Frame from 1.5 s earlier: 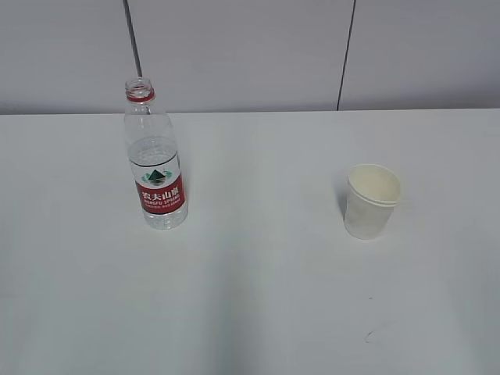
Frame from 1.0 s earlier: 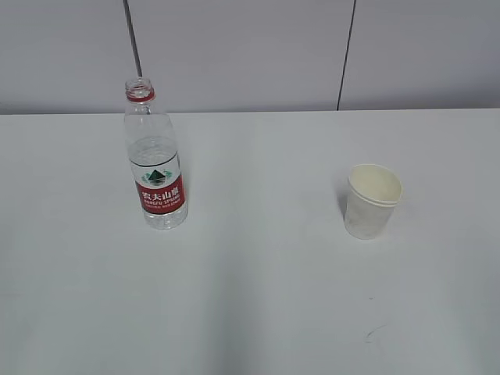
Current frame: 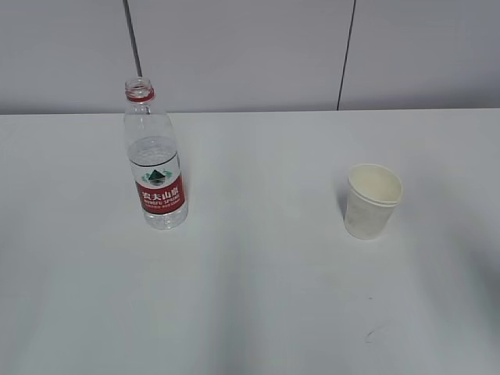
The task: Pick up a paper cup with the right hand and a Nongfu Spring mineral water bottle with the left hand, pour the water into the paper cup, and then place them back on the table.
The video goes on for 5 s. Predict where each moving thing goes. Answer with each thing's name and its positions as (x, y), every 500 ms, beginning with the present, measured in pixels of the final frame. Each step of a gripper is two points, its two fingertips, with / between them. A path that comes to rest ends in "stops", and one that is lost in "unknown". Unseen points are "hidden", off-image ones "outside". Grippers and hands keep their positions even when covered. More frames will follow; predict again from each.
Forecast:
robot's right gripper: outside (495, 159)/outside (478, 168)/outside (427, 171)/(474, 158) (399, 205)/(440, 194) (388, 236)/(427, 225) (385, 252)/(423, 241) (369, 238)/(407, 229) (354, 221)/(390, 213) (348, 212)/(384, 205) (350, 213)/(380, 206)

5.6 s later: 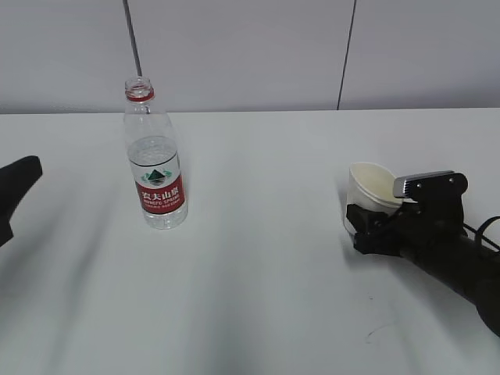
clear water bottle with red label: (155, 159) (155, 159) (155, 159) (155, 159) (155, 159) (152, 156) (152, 156) (152, 148) (147, 140) (139, 141) (132, 144)
white paper cup: (373, 200) (368, 202) (359, 206) (353, 210) (350, 212) (333, 224) (310, 229) (290, 223) (264, 219) (246, 215) (245, 211)
robot's left gripper: outside/(27, 165) (41, 188)/(83, 201) (92, 201)/(125, 217) (143, 187)/(175, 201) (153, 173)/(184, 184) (161, 175)/(181, 183) (161, 175)/(181, 183) (157, 160)/(178, 172) (148, 145)/(167, 163) (140, 139)/(155, 163) (128, 135)/(141, 161)
robot's right gripper: (351, 212)/(379, 207) (347, 214)/(374, 208) (338, 220)/(364, 210) (334, 223)/(358, 212) (330, 226)/(354, 214) (314, 241)/(336, 224) (292, 247)/(308, 228) (274, 239)/(287, 222) (249, 241)/(260, 222) (235, 226)/(246, 209) (235, 228)/(246, 211)

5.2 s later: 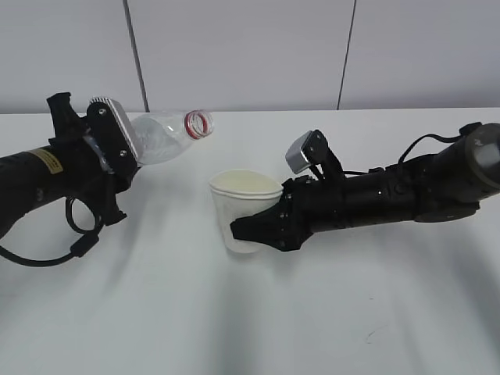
white paper cup: (245, 210) (245, 216) (245, 217) (238, 221) (231, 226) stops
robot's left gripper: (125, 134)/(137, 160) (121, 124)/(131, 151) (120, 122)/(128, 149) (120, 121)/(127, 149) (121, 119)/(127, 147) (122, 117)/(126, 145) (122, 112)/(125, 140) stops
robot's right gripper: (236, 229)/(246, 211) (236, 236)/(246, 218) (237, 237)/(246, 218) (232, 240)/(242, 221) (225, 247)/(235, 226) (222, 249)/(232, 229) (222, 249)/(232, 229) (222, 249)/(232, 229) (223, 250)/(233, 229) (223, 250)/(233, 229) (223, 245)/(233, 224)

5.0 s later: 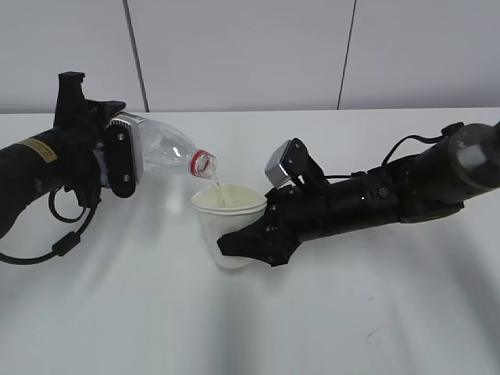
clear water bottle with red label: (131, 140) (131, 140) (131, 139) (131, 140) (131, 140) (131, 141) (131, 140) (130, 138) (135, 138) (132, 134) (129, 129)
white paper cup: (229, 225) (229, 226) (229, 226) (229, 227) (229, 227) (229, 227) (229, 227) (229, 227) (229, 225) (230, 216) (232, 208)
robot's right gripper: (223, 245)/(233, 224) (222, 245)/(232, 224) (223, 246)/(233, 225) (223, 246)/(233, 225) (223, 246)/(233, 225) (223, 246)/(233, 225) (223, 246)/(233, 225) (223, 246)/(233, 225) (223, 245)/(233, 224) (221, 235)/(233, 216) (222, 225)/(235, 207)

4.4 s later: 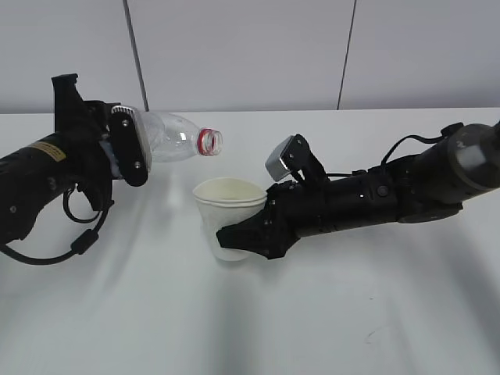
clear water bottle with red label: (133, 135) (130, 130) (119, 124) (102, 117) (100, 115) (106, 114) (112, 115) (117, 124) (120, 129) stops
white paper cup: (230, 218) (232, 210) (234, 201) (236, 193) (243, 175) (277, 155) (312, 138) (328, 135) (333, 148) stops
robot's left gripper: (119, 112)/(127, 140) (119, 116)/(132, 142) (107, 127)/(130, 145) (104, 144)/(132, 146) (108, 144)/(135, 144) (114, 140)/(141, 142) (117, 140)/(144, 143) (121, 151)/(147, 153) stops
robot's right gripper: (221, 237)/(233, 218) (221, 226)/(234, 207) (223, 218)/(237, 201) (224, 208)/(239, 192) (227, 189)/(245, 175) (256, 166)/(276, 157) (299, 150)/(320, 141) (312, 143)/(335, 135) (318, 159)/(341, 152) (316, 162)/(339, 156) (314, 163)/(341, 156)

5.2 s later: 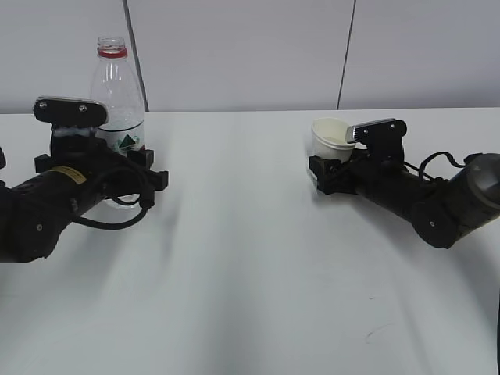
clear water bottle with red label: (120, 129) (120, 129) (120, 130) (127, 127) (135, 123) (136, 127) (135, 130) stops
robot's left gripper: (122, 153)/(148, 157) (122, 153)/(148, 157) (122, 154)/(148, 157) (123, 146)/(149, 150) (137, 143)/(162, 146) (139, 150)/(163, 152) (136, 153)/(167, 155) (131, 143)/(167, 147) (111, 116)/(151, 120) (84, 66)/(128, 71) (85, 25)/(128, 28)
robot's right gripper: (313, 163)/(342, 156) (317, 166)/(347, 159) (325, 162)/(355, 155) (338, 169)/(371, 161) (354, 148)/(390, 138) (355, 147)/(391, 136) (355, 147)/(391, 136) (355, 148)/(391, 137) (363, 134)/(401, 123) (365, 78)/(406, 66) (355, 17)/(395, 10)

